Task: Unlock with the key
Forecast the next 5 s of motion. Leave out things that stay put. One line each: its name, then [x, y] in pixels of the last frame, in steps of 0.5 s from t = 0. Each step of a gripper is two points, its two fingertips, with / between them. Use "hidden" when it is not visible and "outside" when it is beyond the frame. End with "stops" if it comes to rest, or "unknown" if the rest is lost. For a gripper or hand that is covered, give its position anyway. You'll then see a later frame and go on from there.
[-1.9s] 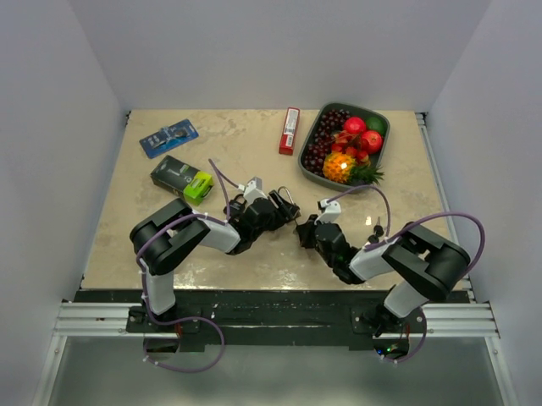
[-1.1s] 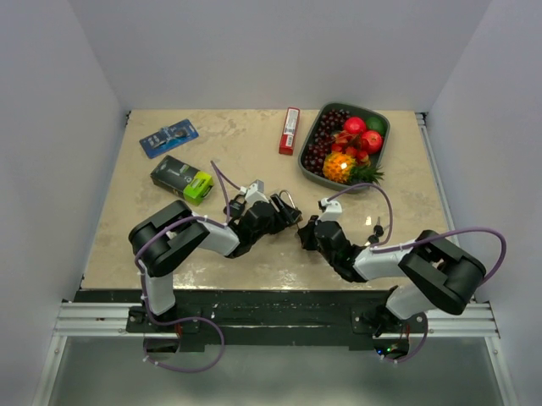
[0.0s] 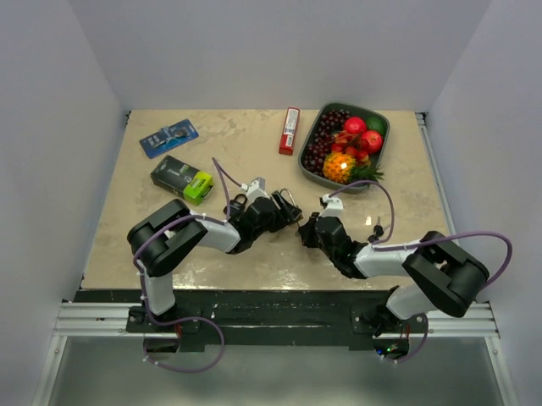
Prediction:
brass padlock: [290, 208] [296, 209] [297, 212] [296, 215] [293, 216] [287, 211] [291, 216] stops
small silver keys: [299, 228] [302, 229] [302, 233] [302, 236] [303, 240] [308, 242] [304, 240] [298, 241] stops
robot's right gripper: [301, 227]/[301, 227] [304, 229]/[304, 229] [304, 234]/[304, 234] [305, 237]/[305, 237] [307, 242]/[307, 242] [311, 242]/[311, 242] [306, 242]/[306, 242] [299, 242]/[299, 242] stops

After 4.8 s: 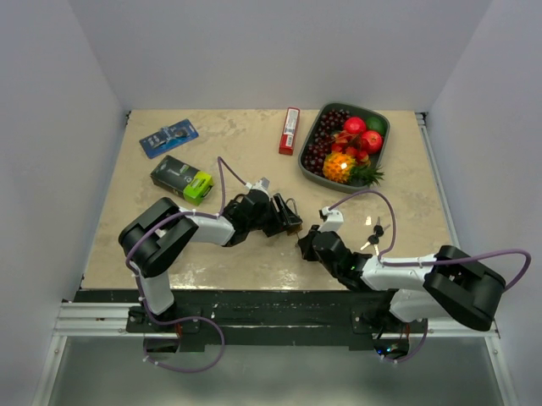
small silver keys: [298, 240] [297, 239] [297, 239] [297, 238] [297, 237] [295, 235] [295, 234] [294, 233] [299, 229] stops
robot's right gripper: [299, 241]/[299, 241] [299, 240]/[299, 240] [299, 240]/[299, 240] [299, 238]/[299, 238] [299, 236]/[299, 236] [297, 235]/[297, 235] [297, 234]/[297, 234] [296, 231]/[296, 231] [300, 227]/[300, 227] stops

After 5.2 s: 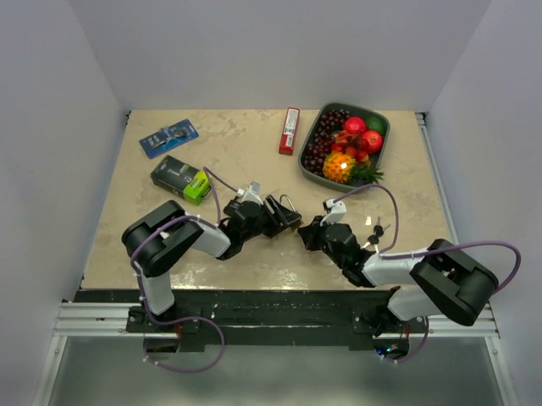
brass padlock: [293, 215] [293, 215] [293, 215] [292, 214] [290, 213] [292, 210] [293, 208] [293, 211] [291, 217] [288, 229] [282, 236]
small silver keys: [298, 230] [297, 232] [296, 233] [295, 233] [294, 232] [295, 232] [297, 231] [297, 234] [293, 239] [284, 249] [276, 258]
robot's left gripper: [291, 225]/[301, 218] [292, 226]/[302, 221] [292, 224]/[302, 219] [290, 224]/[301, 220] [290, 223]/[300, 220] [291, 219]/[301, 219] [292, 218]/[302, 219] [297, 213]/[308, 212] [286, 225]/[297, 226] [286, 226]/[290, 235] [282, 235]/[282, 245]
robot's right gripper: [300, 228]/[300, 228] [300, 232]/[300, 232] [300, 230]/[300, 230] [298, 230]/[298, 230] [297, 229]/[297, 229] [297, 227]/[297, 227] [298, 227]/[298, 227] [305, 223]/[313, 222] [306, 208]/[321, 205] [283, 195]/[292, 184] [280, 209]/[284, 195]

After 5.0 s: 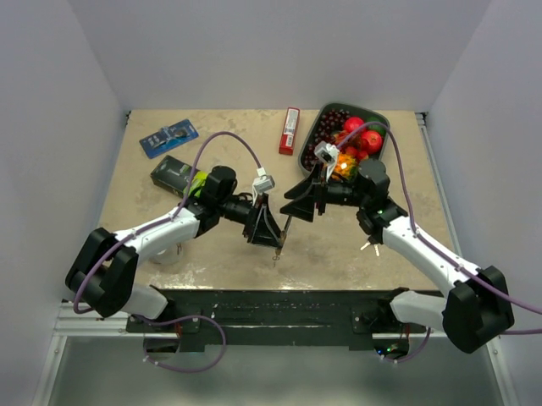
brass padlock: [282, 237] [282, 235] [282, 232] [282, 228] [279, 226] [279, 218] [294, 211] [305, 208] stops
small silver keys: [275, 259] [277, 256] [275, 251] [273, 245] [270, 247] [269, 240] [281, 231] [290, 227] stops
robot's left gripper: [282, 236]/[282, 245] [283, 234]/[282, 243] [280, 230]/[283, 239] [273, 223]/[283, 232] [267, 227]/[281, 233] [263, 218]/[278, 223] [277, 212]/[292, 217] [291, 209]/[307, 214] [282, 204]/[306, 216] [222, 184]/[247, 191] [225, 204]/[248, 210]
robot's right gripper: [281, 210]/[284, 196] [282, 216]/[284, 205] [285, 213]/[289, 205] [287, 206]/[296, 203] [286, 209]/[296, 208] [304, 202]/[321, 204] [330, 180]/[352, 184] [342, 184]/[366, 189] [341, 186]/[366, 191] stops

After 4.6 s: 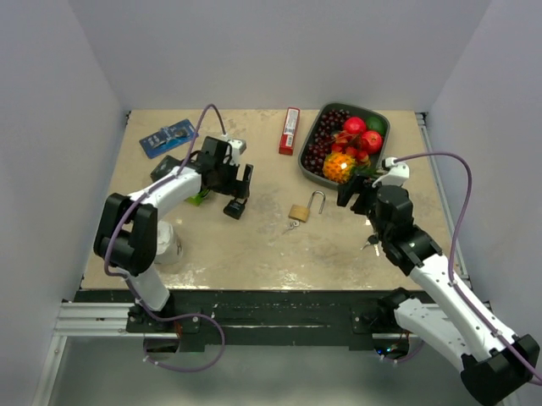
black padlock: [235, 206] [235, 206] [235, 206] hidden hidden [271, 180] [255, 179] [242, 199] [242, 200] [245, 197] [246, 196]
black-headed keys: [375, 236] [375, 236] [375, 236] [375, 236] [375, 236] [375, 236] [375, 236] [375, 236] [375, 236] [373, 238] [364, 233]
robot's left gripper: [223, 188]/[247, 195] [225, 205]/[248, 211] [228, 210]/[242, 216] [217, 209]/[230, 220] [227, 200]/[245, 203] [266, 193]/[276, 187] [256, 187]/[267, 182] [233, 211]/[247, 206] [233, 210]/[247, 205] [236, 206]/[250, 201] [236, 205]/[251, 201]
robot's right gripper: [339, 186]/[363, 190] [339, 190]/[363, 194] [334, 193]/[357, 197] [333, 197]/[356, 200] [335, 195]/[358, 199] [336, 197]/[359, 201] [337, 202]/[361, 206] [349, 214]/[373, 220] [361, 220]/[381, 227] [365, 228]/[375, 231] [364, 227]/[364, 227]

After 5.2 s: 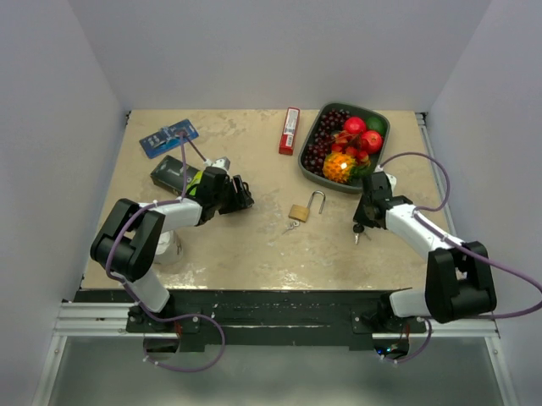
black-headed keys: [360, 229] [348, 215] [327, 207] [303, 201] [291, 204] [289, 207] [288, 210] [287, 219] [284, 219] [284, 223] [287, 210]
robot's left gripper: [236, 205]/[251, 201] [229, 203]/[252, 198] [237, 181]/[260, 185] [274, 187]/[281, 204] [284, 198]/[284, 215] [288, 215]/[287, 218] [283, 214]/[283, 215] [280, 224]/[281, 224] [279, 224]/[279, 225] [275, 217]/[281, 233] [261, 190]/[275, 198]
robot's right gripper: [360, 220]/[360, 220] [352, 210]/[352, 210] [326, 197]/[326, 197] [303, 190]/[303, 190] [294, 197]/[294, 197] [293, 197]/[293, 197] [293, 200]/[293, 200] [285, 211]/[292, 203] [281, 218]/[283, 215] [282, 217]/[282, 216] [293, 202]/[293, 202]

